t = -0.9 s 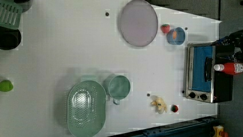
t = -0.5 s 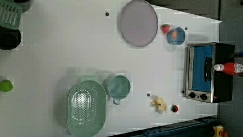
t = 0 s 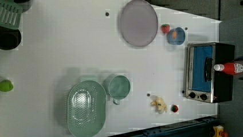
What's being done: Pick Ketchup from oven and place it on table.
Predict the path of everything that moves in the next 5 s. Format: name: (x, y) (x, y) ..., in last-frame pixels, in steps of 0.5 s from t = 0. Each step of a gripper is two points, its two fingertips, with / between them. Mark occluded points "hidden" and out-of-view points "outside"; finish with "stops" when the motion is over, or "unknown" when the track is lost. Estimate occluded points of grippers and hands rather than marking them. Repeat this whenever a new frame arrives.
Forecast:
red ketchup bottle: (230, 68) (230, 68) (230, 68) (230, 68) (230, 68) (226, 62) (223, 59) stops
black robot gripper: outside outside outside (240, 61)/(238, 78) (232, 62)/(233, 76) outside (230, 27)/(232, 40) (190, 47)/(196, 58) (175, 51)/(181, 61) (164, 57)/(171, 68) (169, 56)/(177, 68)

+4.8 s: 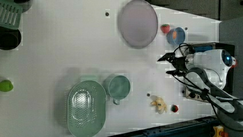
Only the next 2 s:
black robot gripper: (157, 61)/(166, 72) (186, 48)/(194, 63) (215, 36)/(223, 53) (234, 29)/(239, 50) (219, 34)/(226, 52)

